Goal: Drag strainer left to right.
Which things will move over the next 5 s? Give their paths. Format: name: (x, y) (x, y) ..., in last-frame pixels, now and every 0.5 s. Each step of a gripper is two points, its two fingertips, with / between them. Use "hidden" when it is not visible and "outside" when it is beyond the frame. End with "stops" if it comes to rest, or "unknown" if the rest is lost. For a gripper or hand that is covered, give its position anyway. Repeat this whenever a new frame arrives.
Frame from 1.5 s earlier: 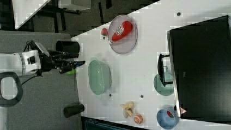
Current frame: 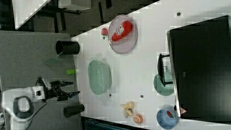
green oval strainer: (100, 77) (100, 77) (100, 77) (102, 78) (105, 78) (108, 79) (117, 79) (125, 79) (134, 79) (139, 79) (139, 79)
black robot gripper: (73, 83)/(80, 92) (83, 79)/(87, 91) (96, 75)/(99, 87) (104, 73)/(106, 86) (108, 72)/(109, 86) (112, 71)/(113, 86) (121, 71)/(122, 87) (131, 70)/(132, 87) (141, 70)/(141, 87) (145, 67)/(146, 87) (136, 66)/(140, 83)

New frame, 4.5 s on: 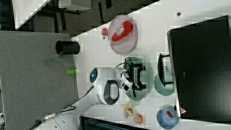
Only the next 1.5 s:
black robot gripper: (145, 67)/(146, 87) (137, 67)/(140, 83) (109, 70)/(115, 86) (90, 73)/(97, 89)

